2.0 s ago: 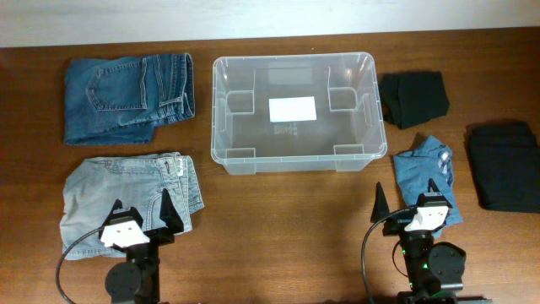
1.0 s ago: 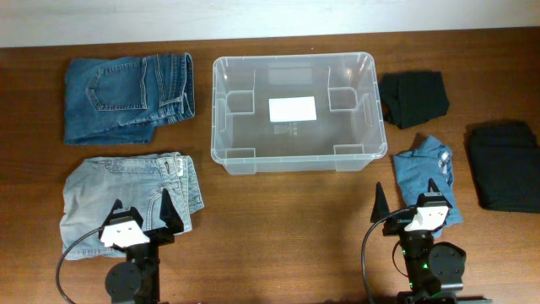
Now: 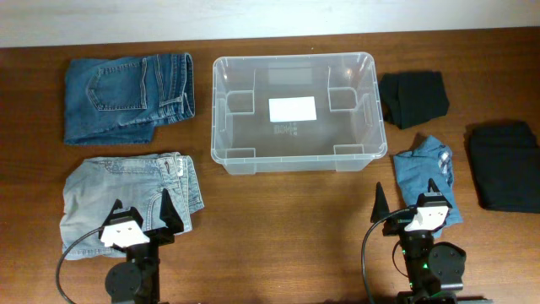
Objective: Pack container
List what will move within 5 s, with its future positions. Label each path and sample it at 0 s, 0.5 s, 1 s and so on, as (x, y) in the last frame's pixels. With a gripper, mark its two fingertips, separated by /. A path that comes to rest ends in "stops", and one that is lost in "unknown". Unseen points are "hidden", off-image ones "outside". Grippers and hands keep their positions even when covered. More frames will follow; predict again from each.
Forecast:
robot's right gripper: (378, 181)/(424, 178) (378, 181)/(423, 178) (378, 181)/(423, 178) (378, 181)/(424, 178) (378, 181)/(423, 178) (378, 181)/(423, 178) (379, 181)/(424, 178) (399, 162)/(459, 157) (435, 91)/(505, 81) (454, 50)/(503, 60) (441, 69)/(462, 102)

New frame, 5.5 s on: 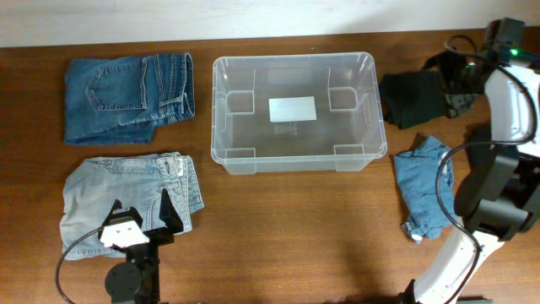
small black folded garment: (413, 99) (413, 99) (413, 99) (413, 99) (412, 97) (410, 94) (419, 82) (410, 37) (362, 34) (298, 71) (256, 96)
robot's right gripper: (423, 69)/(439, 103) (417, 73)/(431, 107) (415, 78)/(428, 112) (410, 91)/(423, 122) (410, 86)/(423, 117) (415, 101)/(419, 110) (422, 98)/(422, 99) (436, 11)/(436, 11) (320, 38)/(320, 38) (263, 83)/(264, 84) (260, 95)/(261, 95)

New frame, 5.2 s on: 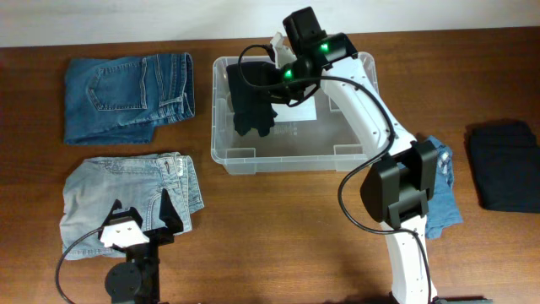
small black folded garment: (252, 98) (250, 106) (254, 111) (262, 115) (267, 118) (267, 118) (264, 118) (261, 118) stops
robot's right gripper: (257, 98)/(257, 98) (253, 105)/(254, 105) (256, 111)/(284, 117) (277, 113)/(312, 111) (297, 111)/(301, 110) (298, 121)/(300, 121) (291, 123)/(293, 122) (281, 123)/(283, 122) (291, 120)/(300, 118) (313, 71)/(355, 62) (422, 52)/(469, 66)

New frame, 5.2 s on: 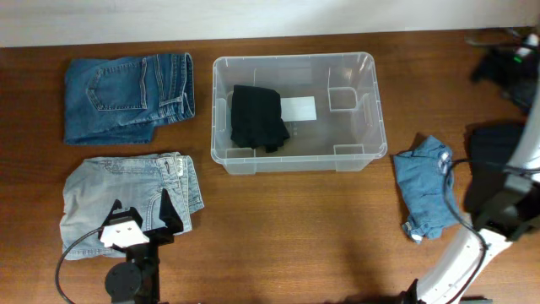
large black folded garment: (506, 167) (506, 167) (506, 167) (506, 167) (504, 163) (496, 149) (489, 135) (484, 126) stops
robot's right gripper: (474, 82)/(516, 106) (515, 144)/(538, 180) (522, 147)/outside outside (527, 184)/(527, 184) (515, 168)/(515, 168) (478, 124)/(479, 131) (509, 112)/(530, 145) (499, 138)/(528, 164) (493, 128)/(523, 152) (482, 128)/(513, 150)

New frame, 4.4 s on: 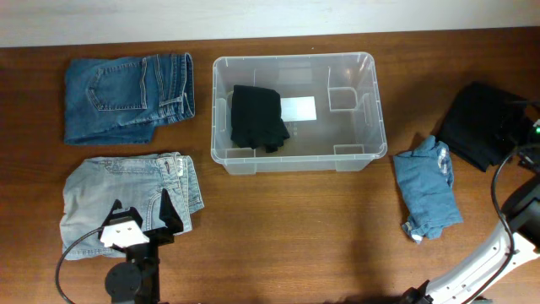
large black folded garment: (484, 126) (484, 126) (484, 126) (484, 126) (484, 126) (482, 125) (484, 108) (490, 80) (428, 49) (325, 65) (295, 95)
robot's right gripper: (498, 132)/(528, 157) (482, 127)/(513, 150) (491, 122)/(523, 145) (495, 132)/(528, 155) (490, 132)/(522, 154) (488, 130)/(517, 151) (489, 131)/(489, 131) (507, 77)/(507, 78) (420, 25)/(421, 25) (313, 64)/(314, 64) (291, 89)/(292, 89)

